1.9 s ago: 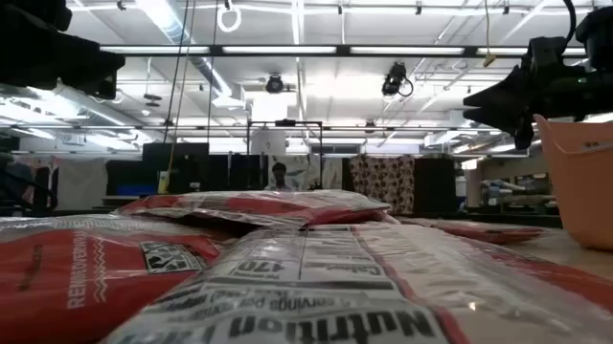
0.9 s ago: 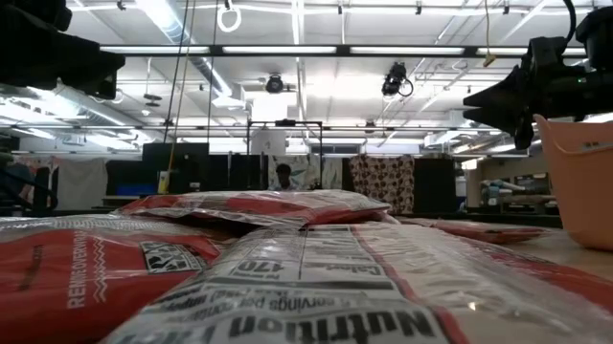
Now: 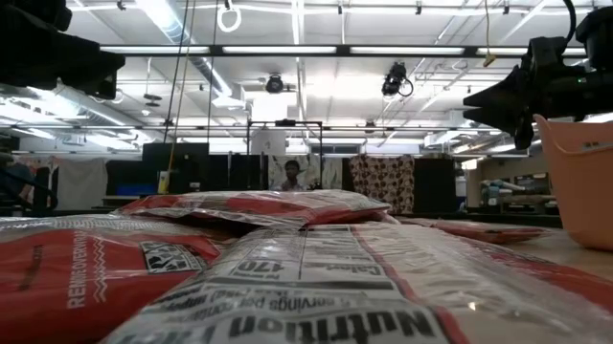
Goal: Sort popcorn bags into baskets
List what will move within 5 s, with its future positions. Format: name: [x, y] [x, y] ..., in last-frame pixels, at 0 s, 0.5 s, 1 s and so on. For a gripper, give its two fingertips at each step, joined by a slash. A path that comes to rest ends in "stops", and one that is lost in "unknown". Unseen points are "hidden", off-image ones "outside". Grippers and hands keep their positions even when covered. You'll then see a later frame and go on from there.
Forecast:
robot's left gripper: [123, 61]/[102, 51] [123, 61]/[102, 51] [124, 16]/outside outside [137, 6]/outside [167, 57]/[154, 39] [180, 88]/[170, 71] stops
robot's right gripper: [461, 103]/[462, 115] [461, 103]/[462, 115] [461, 102]/[462, 114] [467, 53]/[464, 70] [425, 58]/[425, 72] [381, 126]/[384, 137] [376, 181]/[378, 192] [365, 202]/[369, 219] [366, 197]/[372, 210] [356, 205]/[359, 220] [355, 215]/[355, 216]

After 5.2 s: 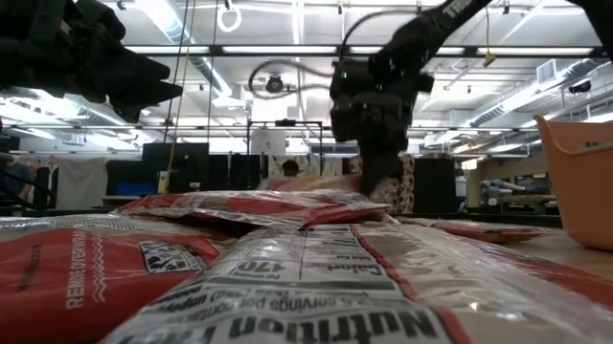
red popcorn bag: [318, 187] [333, 109] [326, 61] [319, 13] [346, 6] [445, 21] hidden hidden hidden hidden hidden
red popcorn bag: [375, 202] [374, 159] [375, 161] [376, 164] [401, 213] [386, 219] stops
red popcorn bag: [471, 230] [471, 230] [474, 230] [477, 230] [485, 224] [482, 228] stops
robot's left gripper: [182, 90]/[172, 73] [184, 90]/[178, 76] [186, 74]/[178, 59] [204, 91]/[196, 74] [238, 112]/[231, 93] [245, 98]/[240, 83] [249, 69]/[248, 60] [247, 60]/[249, 51] [248, 66]/[250, 56] [250, 75]/[241, 61] [237, 89]/[214, 69]
robot's right gripper: [363, 191]/[363, 192] [382, 96]/[382, 96] [403, 53]/[404, 54] outside/[374, 0] outside outside outside outside outside outside outside

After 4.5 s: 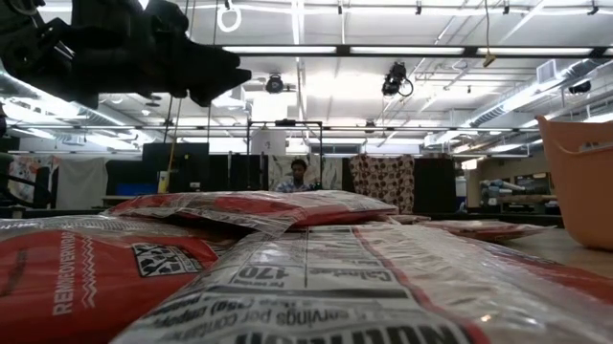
red popcorn bag: [481, 229] [481, 229] [481, 229] [481, 229] [481, 229] [481, 229] [483, 230] [484, 225] [471, 195] [443, 181] [405, 186]
robot's left gripper: [250, 75]/[241, 61] [237, 89]/[214, 69] [233, 97]/[209, 77] [235, 123]/[223, 103] [236, 127]/[227, 108] [236, 128]/[227, 110] [236, 128]/[227, 110] [236, 128]/[227, 110] [236, 128]/[227, 110] [246, 121]/[231, 104] [321, 152]/[322, 142]
robot's right gripper: outside outside [399, 73]/[393, 98] [427, 187]/[419, 184] [418, 197]/[411, 186] [434, 225]/[427, 212] [454, 243]/[444, 229] [451, 239]/[451, 238] [435, 158]/[435, 158] [391, 122]/[391, 122] [351, 86]/[351, 86]

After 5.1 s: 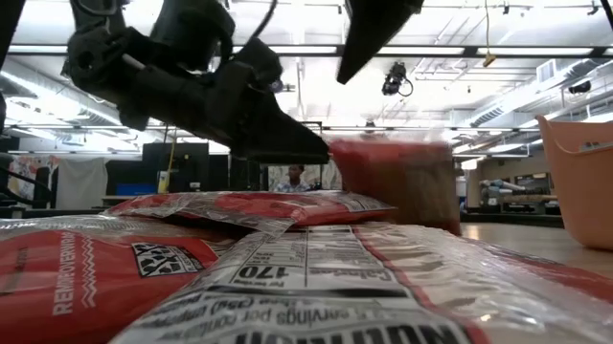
red popcorn bag: [397, 187] [439, 206] [481, 226] [498, 233] [500, 234] [490, 205] [490, 158] [538, 146] [586, 134] hidden hidden
robot's left gripper: [330, 158]/[332, 150] [335, 170]/[334, 164] [327, 162]/[323, 160] [307, 156]/[300, 153] [298, 169]/[289, 168] [296, 171]/[287, 171] [296, 171]/[288, 170] [296, 172]/[288, 170] [292, 176]/[284, 175] stops
robot's right gripper: [341, 81]/[341, 81] [377, 109]/[372, 112] [470, 209]/[443, 189] [500, 257]/[468, 226] [479, 247]/[466, 233] [478, 196]/[478, 195] [450, 40]/[450, 40] outside outside outside outside

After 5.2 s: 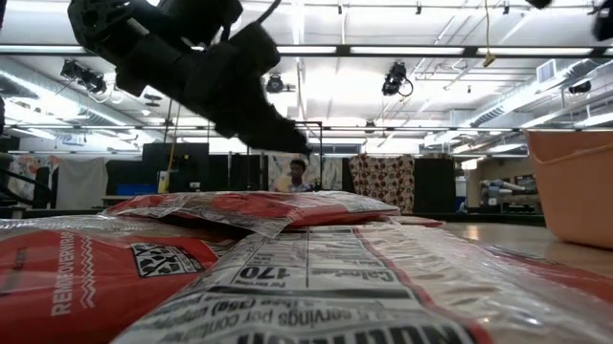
red popcorn bag: [393, 221] [393, 221] [393, 221] [393, 221] [394, 215] [398, 201] [478, 110] [548, 46] hidden hidden hidden
red popcorn bag: [256, 209] [256, 209] [256, 209] [256, 209] [256, 209] [256, 209] [256, 209] [256, 209] [256, 209] [256, 209] [239, 208]
robot's left gripper: [311, 151]/[308, 142] [307, 160]/[304, 152] [298, 171]/[295, 169] [296, 174]/[293, 170] [297, 172]/[295, 168] [297, 172]/[295, 168] [296, 172]/[293, 166] [296, 171]/[292, 167] [291, 178]/[286, 176] [292, 177]/[282, 170] [232, 215]/[216, 191]
robot's right gripper: outside [463, 93]/[456, 99] [416, 192]/[402, 178] [410, 224]/[399, 206] [398, 232]/[391, 217] [387, 187]/[387, 187] [407, 47]/[407, 47] outside outside outside/[594, 5] [447, 99]/[429, 99]

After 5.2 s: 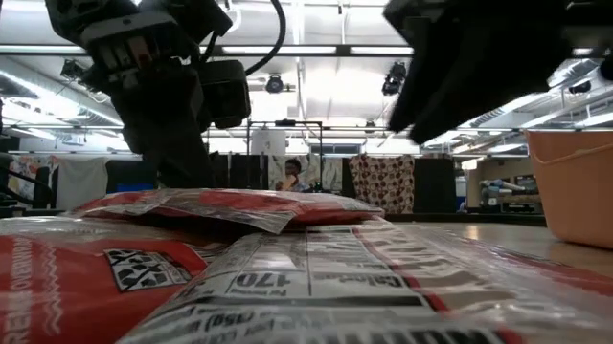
red popcorn bag: [230, 207] [229, 210] [210, 211] [199, 192] [249, 128] [343, 42] [430, 8] [511, 24] [592, 40] [609, 129] hidden
popcorn bag with nutrition label: [380, 293] [376, 293] [359, 290] [347, 286] stops
robot's left gripper: [219, 216]/[206, 179] [226, 215]/[222, 178] [222, 219]/[217, 185] [220, 222]/[216, 191] [235, 154]/[227, 130] [229, 144]/[215, 131] [226, 151]/[208, 145] [220, 157]/[201, 150] [219, 158]/[203, 149] [222, 154]/[206, 145] [241, 129]/[221, 118]
robot's right gripper: [411, 140]/[393, 130] [374, 200]/[342, 168] [325, 240]/[305, 203] [293, 202]/[288, 188] [329, 125]/[329, 124] outside outside outside outside outside outside

